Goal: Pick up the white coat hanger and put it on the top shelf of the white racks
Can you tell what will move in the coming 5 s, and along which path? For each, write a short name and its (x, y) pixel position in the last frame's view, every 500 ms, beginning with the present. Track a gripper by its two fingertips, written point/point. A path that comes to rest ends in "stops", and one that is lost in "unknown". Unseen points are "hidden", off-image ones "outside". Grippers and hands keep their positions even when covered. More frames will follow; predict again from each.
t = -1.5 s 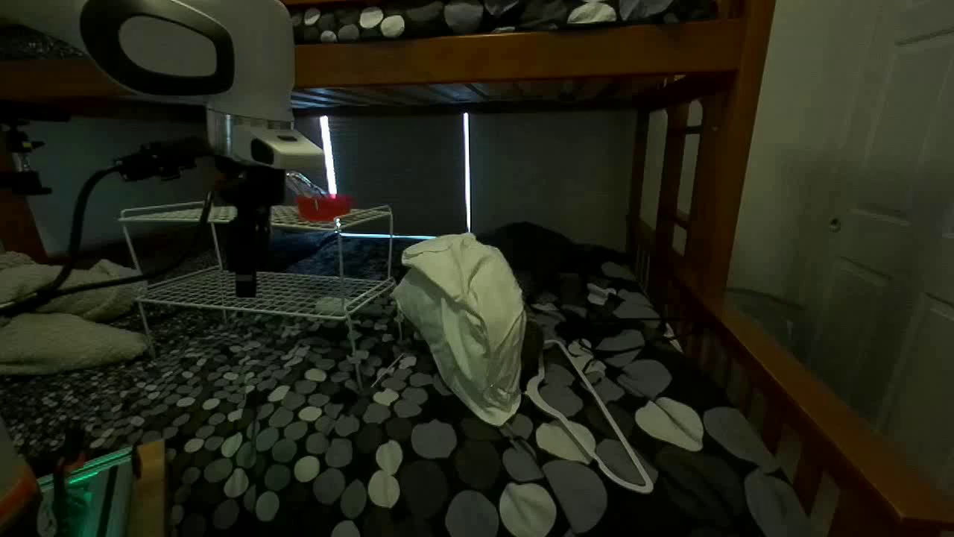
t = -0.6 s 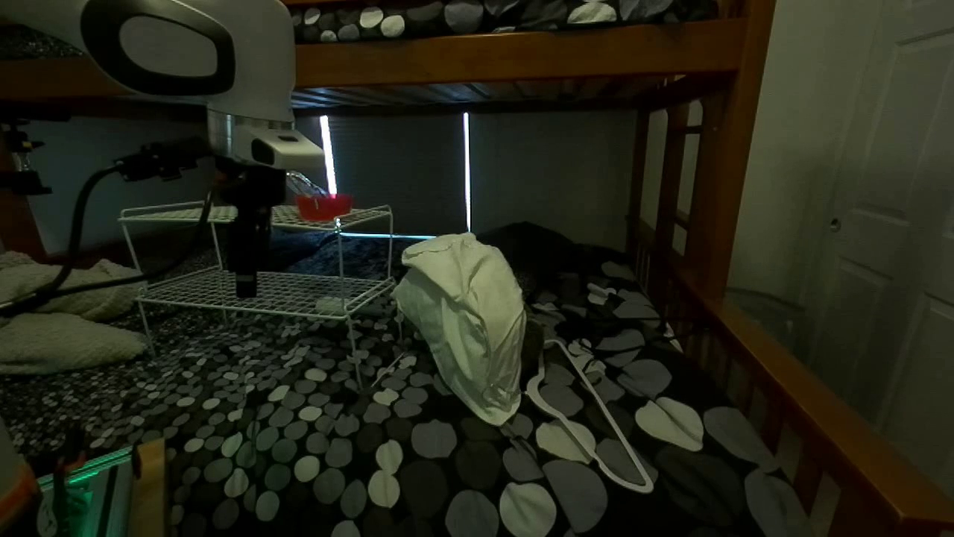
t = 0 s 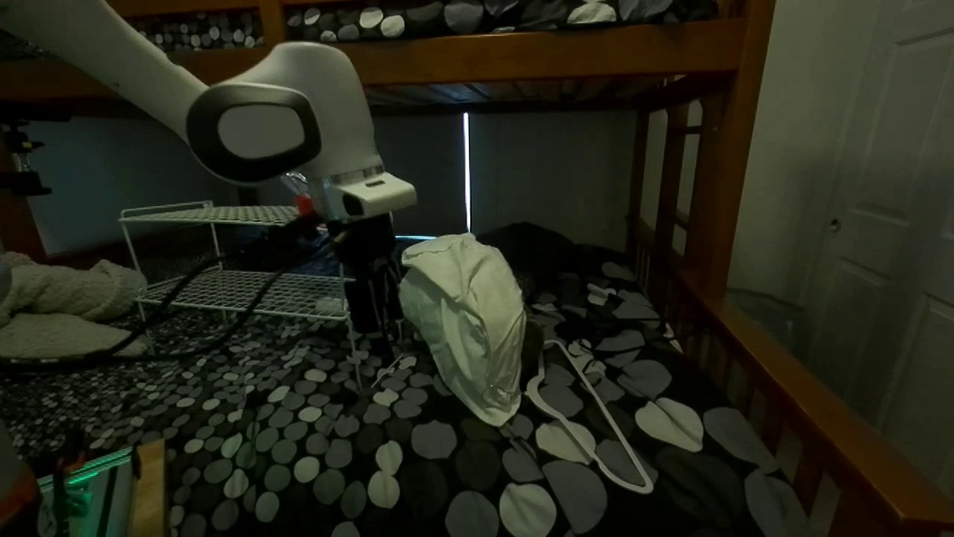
white coat hanger: (583, 410) (583, 410) (583, 410) (583, 410) (583, 410) (583, 410) (583, 410) (583, 410) (583, 410) (583, 410) (590, 391)
gripper: (386, 351)/(398, 321) (425, 418)/(445, 382) (435, 411)/(464, 377) (472, 411)/(511, 385) (499, 401)/(531, 373) (521, 394)/(554, 364) (512, 395)/(544, 364) (517, 404)/(548, 371) (518, 403)/(546, 370) (532, 418)/(559, 385) (555, 398)/(565, 383)

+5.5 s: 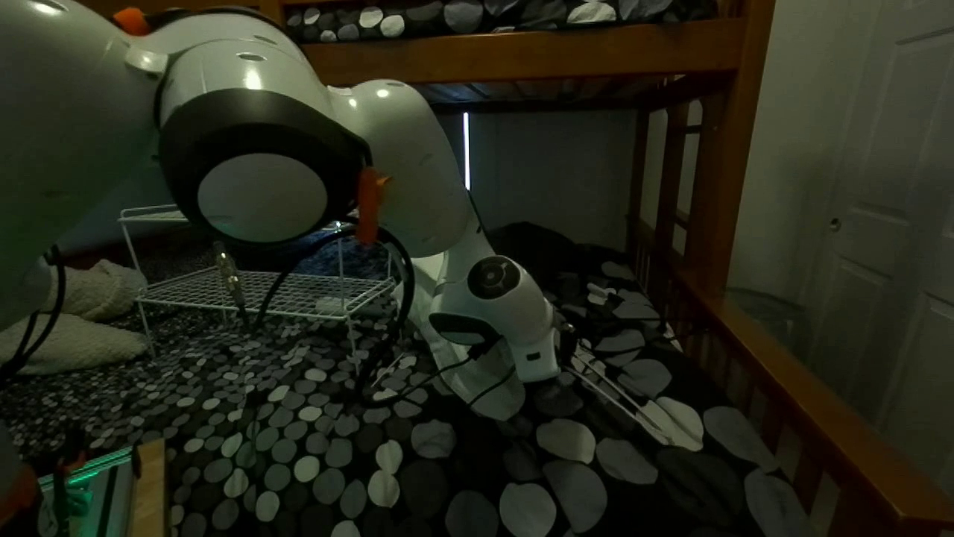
white coat hanger: (599, 388) (625, 360) (680, 292) (645, 178) (533, 146) (443, 145) (417, 142) (345, 129) (275, 125) (250, 137) (269, 169)
gripper: (566, 368)/(567, 366) (591, 354)/(592, 352) (630, 295)/(631, 292) (587, 180)/(588, 177) (509, 144)/(509, 142) (434, 145)/(434, 142) (416, 144)/(416, 142) (366, 135)/(365, 133) (324, 128)/(323, 126) (302, 144)/(301, 142) (329, 174)/(328, 172)

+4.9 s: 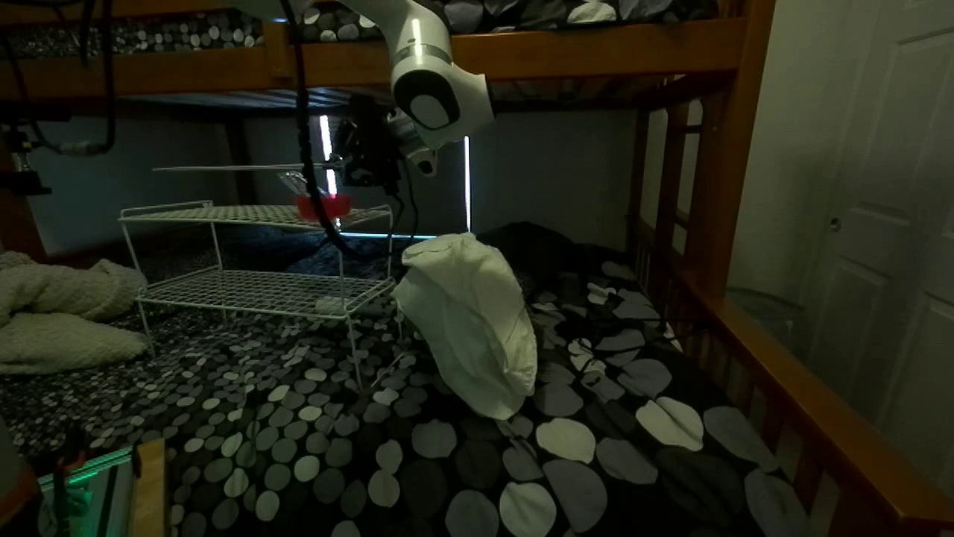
white coat hanger: (267, 167) (286, 178) (292, 181) (285, 171) (271, 157) (268, 162) (276, 179) (286, 188) (283, 192) (278, 198) (273, 204)
gripper: (324, 172)/(323, 169) (344, 182)/(343, 180) (348, 187)/(347, 185) (338, 174)/(337, 172) (320, 153)/(319, 151) (313, 162)/(312, 160) (326, 180)/(324, 178) (339, 190)/(338, 188) (335, 186)/(334, 184) (338, 189)/(325, 170) (383, 203)/(355, 176)

